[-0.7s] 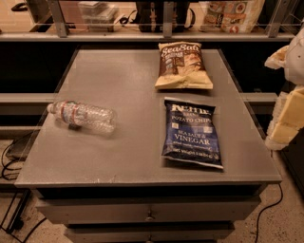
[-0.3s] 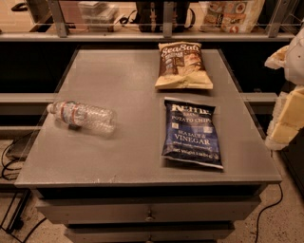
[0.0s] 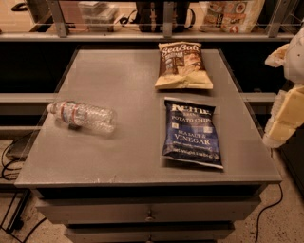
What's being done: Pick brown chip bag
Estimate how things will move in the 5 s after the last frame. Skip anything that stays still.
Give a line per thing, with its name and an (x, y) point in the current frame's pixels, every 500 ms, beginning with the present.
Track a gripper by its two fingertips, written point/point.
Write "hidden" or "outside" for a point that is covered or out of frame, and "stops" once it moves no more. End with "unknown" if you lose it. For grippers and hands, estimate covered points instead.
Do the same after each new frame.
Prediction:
brown chip bag: (183, 66) (183, 66) (183, 66) (183, 66) (183, 66) (183, 66) (183, 66) (183, 66) (182, 65) (181, 62) (181, 57)
robot gripper: (271, 145)/(267, 132) (248, 127)/(248, 115) (231, 115)/(232, 103) (214, 104)/(216, 93) (193, 89)/(196, 80) (181, 84)/(185, 74) (182, 85)/(185, 75) (185, 87)/(187, 76) (186, 87)/(187, 79) (187, 79)/(188, 75) (190, 61)/(191, 57)

